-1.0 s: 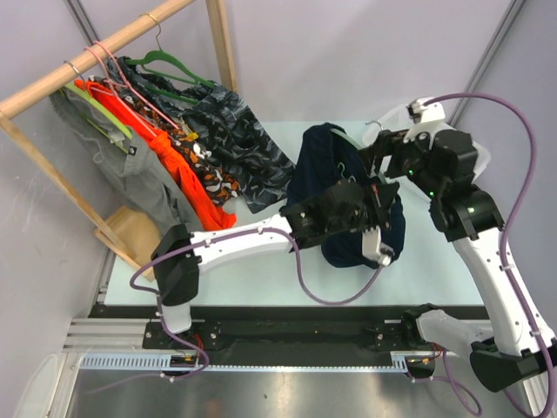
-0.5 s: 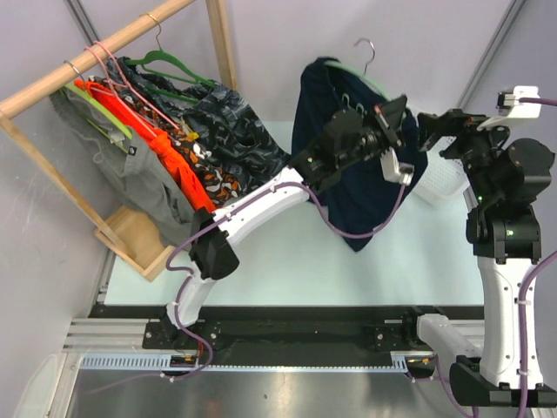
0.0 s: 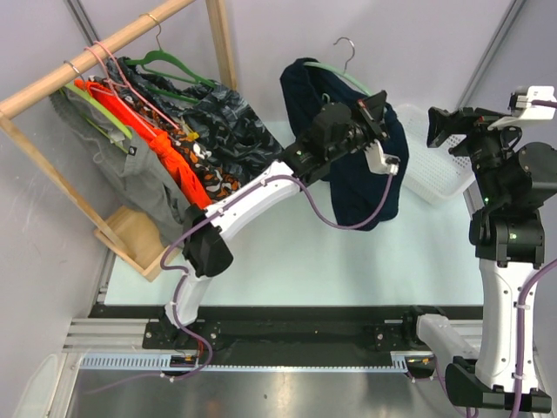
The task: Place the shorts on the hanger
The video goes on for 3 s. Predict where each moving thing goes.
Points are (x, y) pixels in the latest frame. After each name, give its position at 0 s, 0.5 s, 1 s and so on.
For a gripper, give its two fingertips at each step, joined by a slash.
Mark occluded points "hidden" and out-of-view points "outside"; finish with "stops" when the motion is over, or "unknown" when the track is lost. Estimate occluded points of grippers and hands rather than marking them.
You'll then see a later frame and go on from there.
navy blue shorts: (348, 144) (295, 124) (258, 101) (235, 90) (232, 93) stops
pale mint green hanger: (342, 81) (275, 51) (231, 32) (203, 26) (199, 32) stops
robot's left gripper: (383, 94)/(383, 94) (323, 59)/(323, 59) (263, 21)/(263, 21) (245, 22)/(245, 22) (243, 29)/(239, 48) (256, 29)/(249, 59) (307, 53)/(319, 94)
robot's right gripper: (434, 107)/(478, 108) (435, 104)/(479, 104) (430, 105)/(472, 104) (426, 107)/(467, 105) (425, 108)/(466, 106) (422, 111)/(462, 109) (406, 137)/(443, 132)

